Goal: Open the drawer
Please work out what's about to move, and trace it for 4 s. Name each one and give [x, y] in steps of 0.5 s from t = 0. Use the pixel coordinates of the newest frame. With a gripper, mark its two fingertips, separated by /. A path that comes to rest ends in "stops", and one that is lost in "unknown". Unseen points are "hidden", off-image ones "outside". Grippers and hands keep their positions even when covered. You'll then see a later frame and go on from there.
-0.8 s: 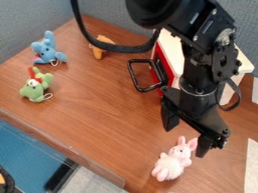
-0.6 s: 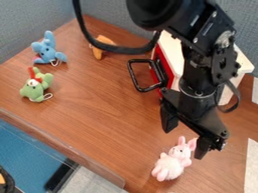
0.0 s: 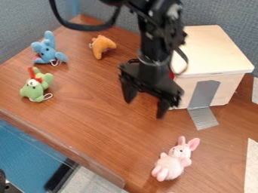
wooden drawer with red front: [187, 73] [187, 73] [187, 73] [187, 73] [181, 73] [164, 74] [153, 75] [147, 76] [147, 76]
black gripper: [128, 102]/[159, 118] [118, 86]/[149, 95] [115, 82]/[144, 88] [118, 82]/[141, 86] [117, 84]/[132, 86] [100, 83]/[111, 84] [84, 79]/[102, 81] [74, 72]/[100, 76] [75, 63]/[108, 69]

